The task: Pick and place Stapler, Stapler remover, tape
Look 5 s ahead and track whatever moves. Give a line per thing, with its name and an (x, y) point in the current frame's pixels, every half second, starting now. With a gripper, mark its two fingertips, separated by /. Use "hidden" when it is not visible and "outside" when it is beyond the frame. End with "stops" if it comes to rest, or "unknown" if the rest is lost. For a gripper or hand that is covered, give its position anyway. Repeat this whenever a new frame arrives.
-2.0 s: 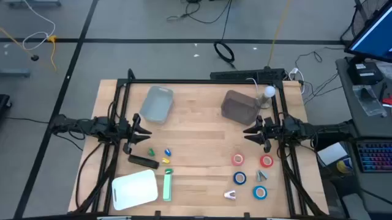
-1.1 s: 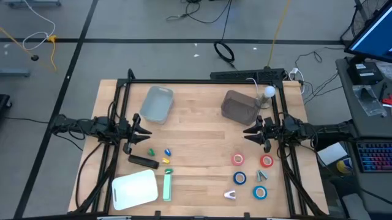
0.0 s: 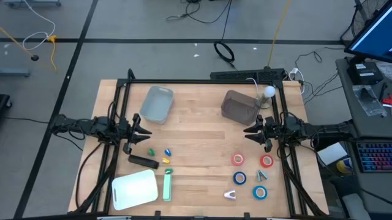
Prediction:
robot's left gripper: (152, 134)/(151, 138) (152, 134)/(151, 138) (152, 132)/(151, 135) (150, 130)/(149, 132) (149, 136)/(149, 139) (131, 151)/(131, 154) (127, 150)/(127, 153) (128, 149)/(128, 152) (128, 149)/(128, 152) (133, 147)/(132, 157) (130, 152)/(130, 163)

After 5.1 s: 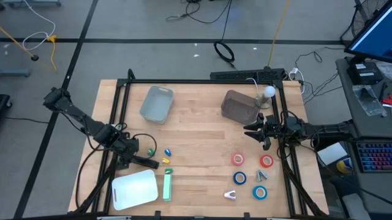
black stapler: (143, 161) (144, 160) (145, 159) (143, 157) (143, 155) (154, 152) (170, 151) (182, 146) (186, 140) (187, 138) (187, 137)
robot's left gripper: (131, 152)/(131, 163) (134, 154)/(133, 164) (134, 155)/(133, 162) (133, 157)/(132, 162) (131, 153)/(130, 159) (144, 149)/(144, 155) (159, 149)/(158, 156) (171, 142)/(171, 148) (175, 138)/(175, 144) stops
robot's right gripper: (244, 133)/(243, 129) (244, 133)/(243, 129) (244, 133)/(243, 129) (244, 133)/(243, 129) (244, 133)/(243, 129) (247, 130)/(246, 125) (254, 124)/(252, 119) (247, 123)/(246, 119) (229, 128)/(229, 124) (214, 133)/(214, 128) (205, 138)/(204, 127)

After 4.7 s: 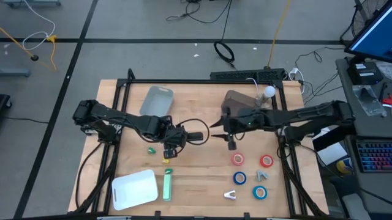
black stapler: (187, 137) (187, 136) (188, 136) (192, 137) (194, 137) (196, 136) (197, 136) (197, 136) (197, 136) (198, 134) (201, 128)
robot's left gripper: (174, 135)/(175, 141) (174, 135)/(175, 141) (175, 135)/(176, 141) (178, 135)/(179, 141) (181, 135)/(182, 141) (182, 135)/(183, 141) (183, 134)/(184, 140) (183, 134)/(184, 140) (183, 134)/(184, 140) (183, 134)/(184, 140) (181, 131)/(184, 143)
robot's right gripper: (211, 136)/(210, 128) (201, 140)/(200, 128) (197, 143)/(196, 130) (197, 141)/(196, 128) (198, 142)/(198, 129) (201, 139)/(201, 127) (200, 141)/(200, 130) (198, 141)/(198, 129) (199, 140)/(199, 133) stops

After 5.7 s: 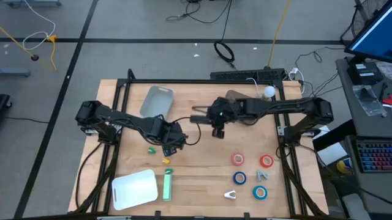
black stapler: (206, 120) (228, 101) (240, 101) (241, 104) stops
robot's left gripper: (164, 130)/(168, 140) (167, 131)/(171, 141) (174, 139)/(179, 149) (168, 128)/(173, 137) (162, 124)/(166, 132) (163, 126)/(166, 133) (162, 126)/(165, 133) (162, 126)/(165, 133) (166, 132)/(168, 139) (167, 149)/(170, 157) (159, 161)/(167, 167)
robot's right gripper: (209, 122)/(210, 116) (232, 101)/(234, 96) (242, 103)/(244, 99) (239, 106)/(242, 101) (241, 107)/(243, 103) (242, 106)/(245, 102) (242, 107)/(245, 102) (238, 107)/(241, 103) (244, 107)/(246, 105) (248, 112)/(249, 109) (251, 115)/(252, 112)

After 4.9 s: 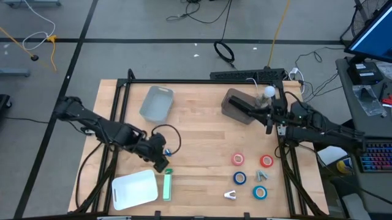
robot's left gripper: (159, 158)/(166, 165) (165, 170)/(174, 174) (169, 172)/(179, 174) (163, 178)/(174, 182) (163, 172)/(172, 178) (161, 172)/(170, 179) (163, 174)/(171, 181) stops

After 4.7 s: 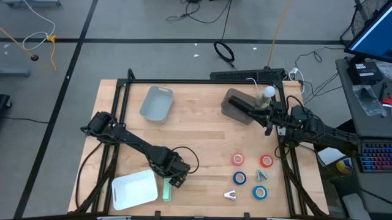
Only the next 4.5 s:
mint green stapler: (167, 188) (166, 187) (164, 186) (170, 180) (186, 160) (199, 132) (199, 110) (200, 100) (204, 94) (207, 91)
robot's left gripper: (163, 175)/(172, 182) (165, 177)/(170, 180) (166, 176)/(170, 179) (170, 171)/(174, 173) (188, 150)/(192, 151) (197, 122)/(201, 121) (193, 103)/(197, 101) (194, 92)/(197, 90) (197, 86)/(200, 84) (199, 85)/(202, 82)
robot's right gripper: (250, 115)/(250, 112) (250, 115)/(250, 112) (250, 115)/(250, 112) (250, 115)/(250, 112) (248, 118)/(247, 116) (241, 131)/(239, 126) (222, 126)/(223, 121) (210, 117)/(211, 112) (209, 112)/(212, 107) (207, 110)/(216, 101)

